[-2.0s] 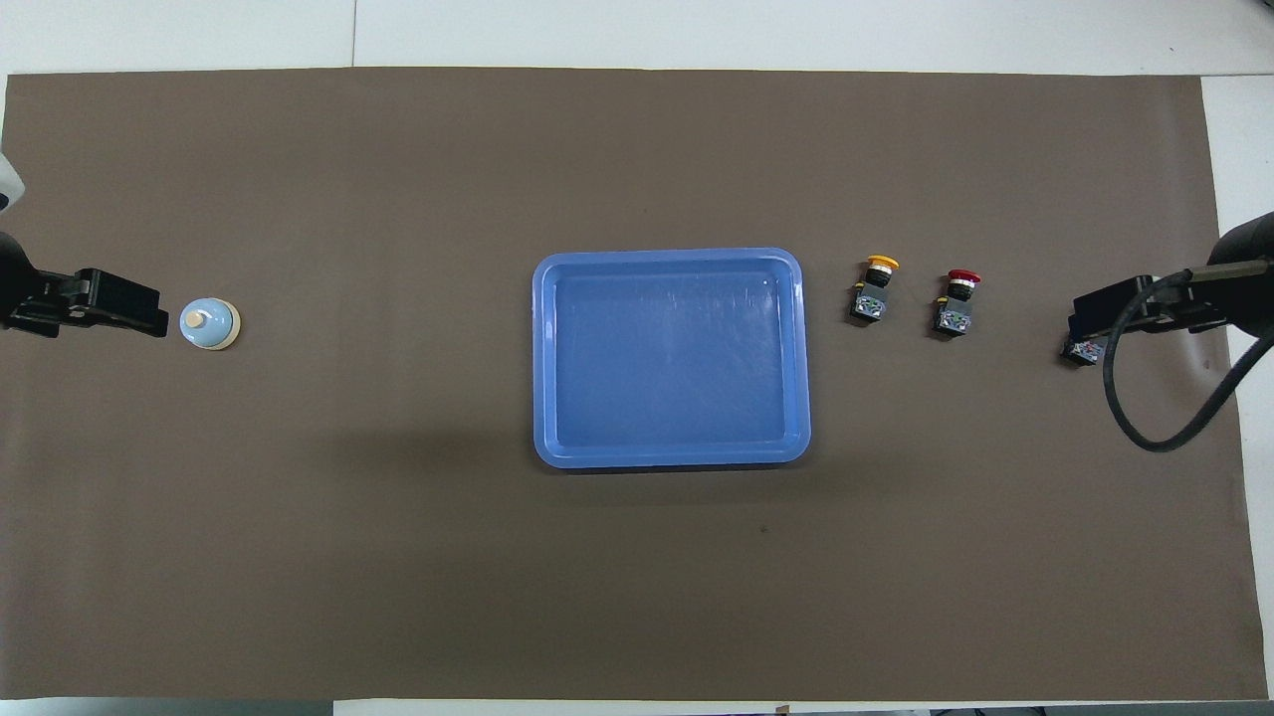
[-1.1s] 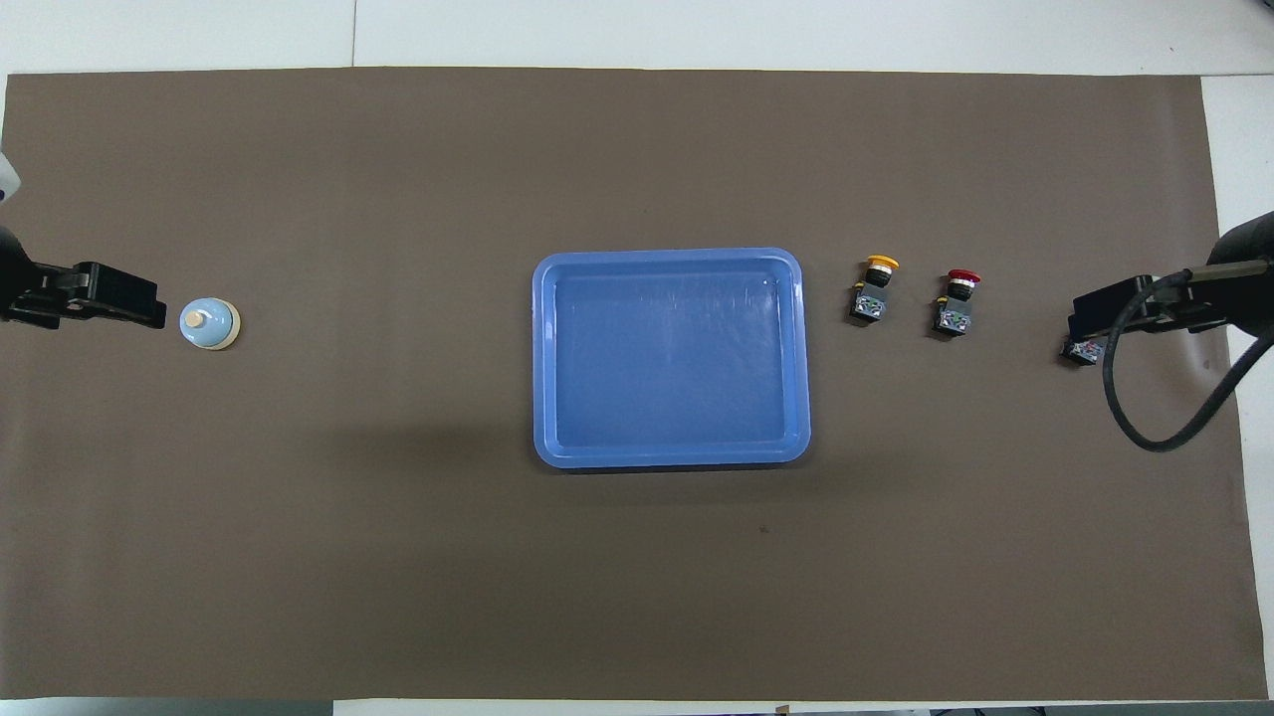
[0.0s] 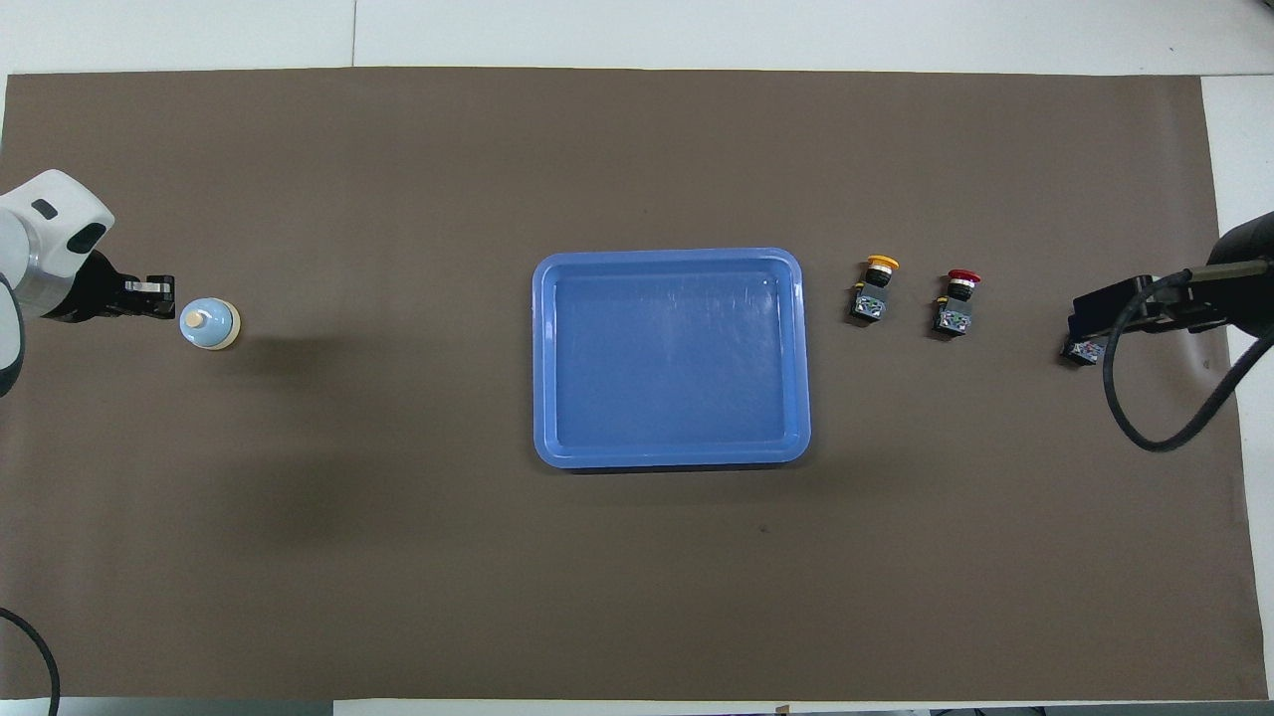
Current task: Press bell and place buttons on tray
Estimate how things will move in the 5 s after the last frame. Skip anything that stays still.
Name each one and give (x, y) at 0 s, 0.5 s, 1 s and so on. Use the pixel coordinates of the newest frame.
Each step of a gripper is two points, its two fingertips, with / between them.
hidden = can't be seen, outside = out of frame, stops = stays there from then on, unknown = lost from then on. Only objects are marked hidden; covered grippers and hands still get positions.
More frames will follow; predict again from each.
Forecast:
robot's left gripper: (160, 306)/(159, 306) (188, 303)/(187, 303) (188, 306)/(187, 306) (152, 319)/(112, 321) (135, 349)/(41, 351) (141, 351)/(47, 352) (146, 341)/(49, 341) stops
robot's right gripper: (1190, 319)/(1080, 327) (1190, 319)/(1080, 327) (1190, 319)/(1080, 327) (1190, 319)/(1080, 327) (1191, 320)/(1081, 329) (1185, 325)/(1075, 334) (1054, 331)/(959, 331) (966, 300)/(890, 296) (915, 301)/(847, 298) (881, 302)/(851, 300) (858, 274)/(825, 274)

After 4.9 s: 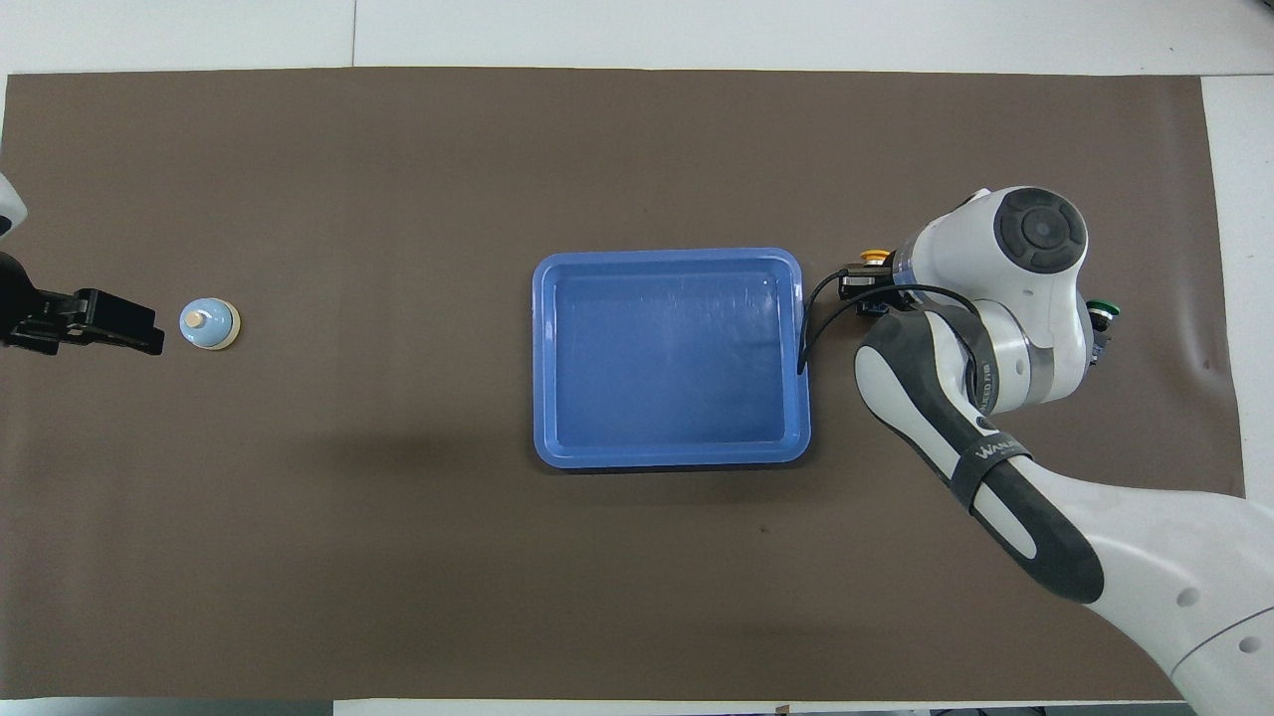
yellow-capped push button: (872, 282) (848, 259) hidden hidden (733, 320) (733, 320) (733, 320) (733, 320) (733, 320) (733, 320) hidden
red-capped push button: hidden hidden (958, 302) (958, 302) hidden (958, 302) (958, 302) (954, 301) (875, 281) (806, 264) hidden
robot's right gripper: (880, 284)/(849, 283) (771, 296)/(739, 297) (746, 322)/(715, 323) (763, 333)/(710, 328) (901, 280)/(824, 264) (1015, 276)/(942, 266) (996, 309)/(928, 300) (965, 316)/(936, 312) (917, 285)/(885, 283) (729, 321)/(695, 318) (676, 335)/(646, 333)

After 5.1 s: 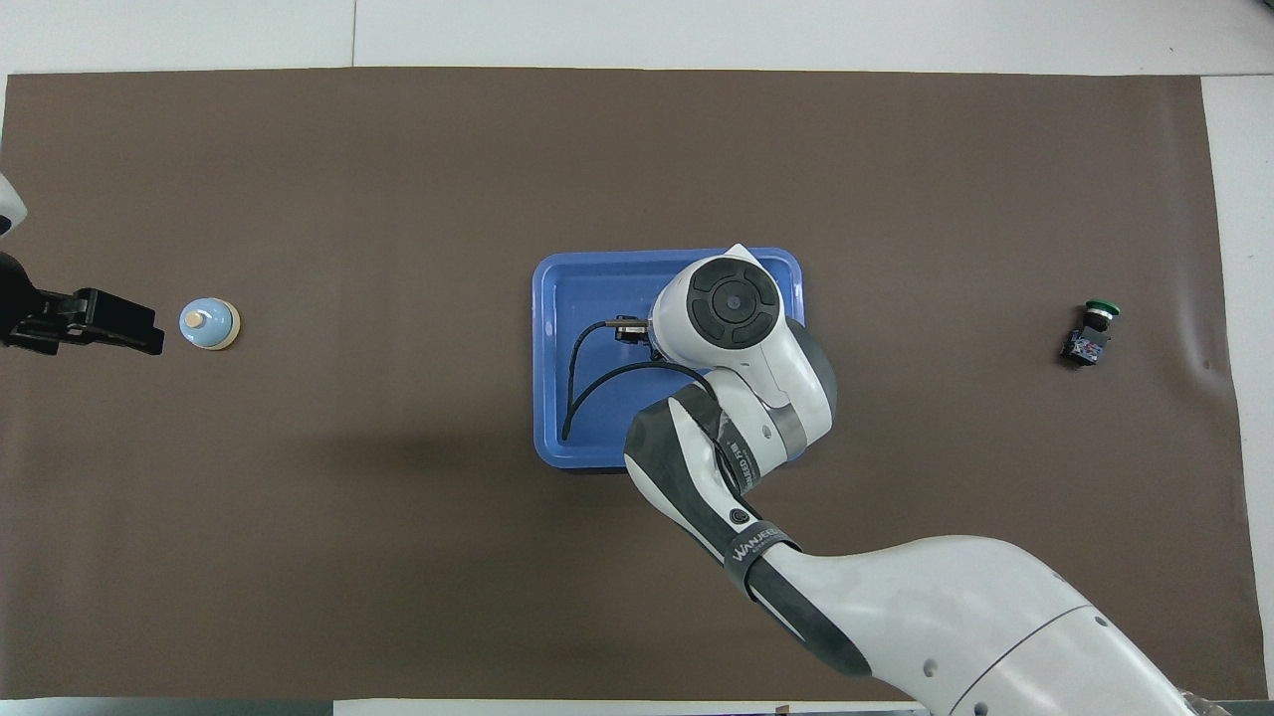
green-capped push button: (1091, 332) (1091, 332) (1091, 332) (1091, 332) (1091, 332) (1091, 332) (1091, 332) (1078, 322) (1031, 285) (862, 274) hidden
robot's right gripper: (679, 338)/(649, 336) (699, 342)/(647, 334) (864, 282)/(787, 265) (1004, 255)/(925, 238) (1116, 288)/(1046, 258) (1120, 345)/(1060, 308) (1110, 359)/(1053, 322) (1086, 355)/(1059, 340) (1063, 322)/(1032, 310) (893, 290)/(857, 281) (707, 339)/(672, 330)

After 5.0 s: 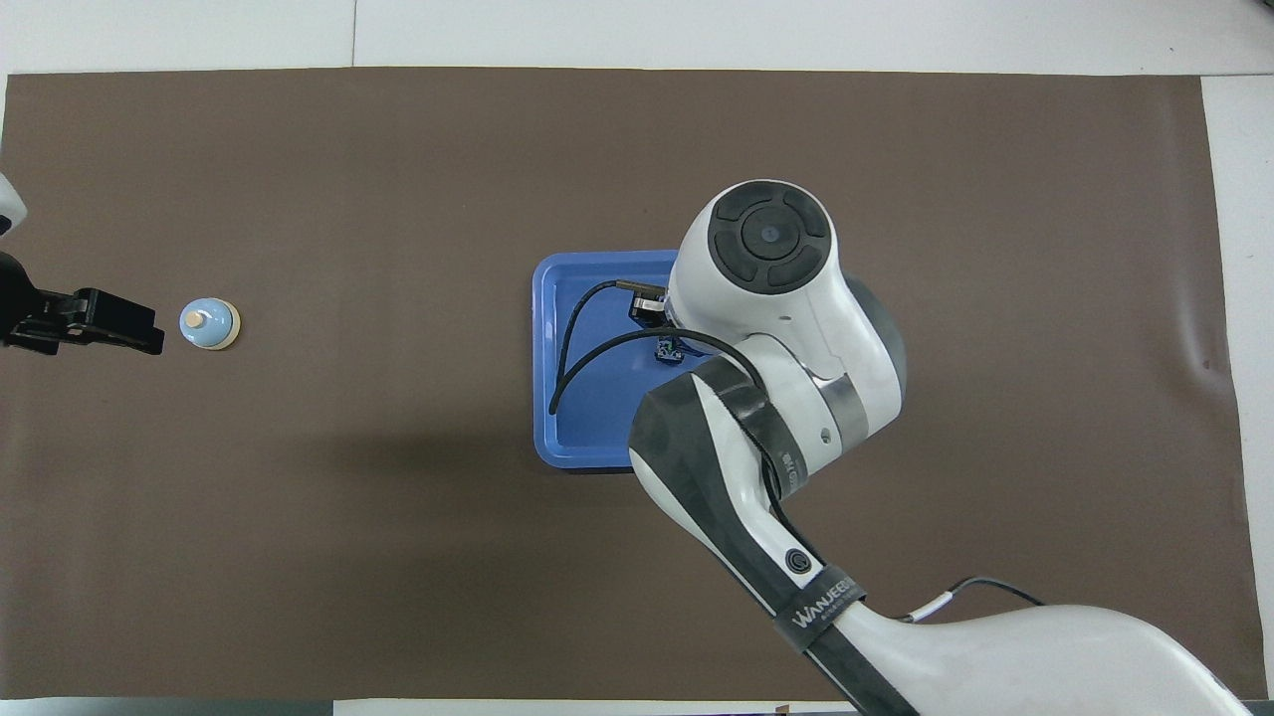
robot's right gripper: (706, 339)/(672, 330) (643, 343)/(611, 338) (627, 346)/(596, 342) (638, 353)/(579, 345) (713, 311)/(636, 287) (888, 266)/(802, 246) (1046, 263)/(953, 262) (1156, 316)/(1052, 321) (1182, 349)/(1071, 360) (1201, 336)/(1087, 347) (1192, 339)/(1080, 350)

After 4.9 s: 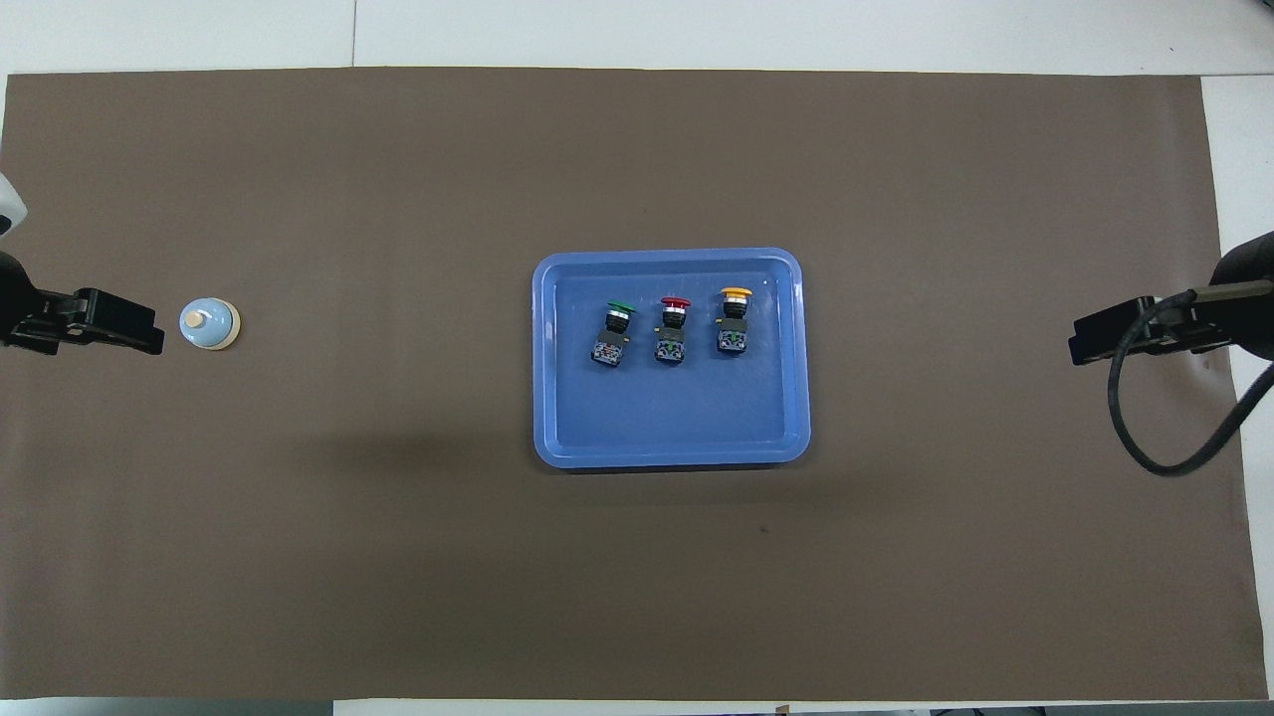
robot's left gripper: (144, 339)/(45, 341) (144, 339)/(45, 341) (143, 337)/(44, 339) (117, 312)/(79, 316) (167, 309)/(166, 310) (188, 314)/(187, 314) (167, 304)/(155, 306) (125, 338)/(35, 344) (121, 350)/(22, 356) (123, 353)/(24, 359) (159, 355)/(61, 356)

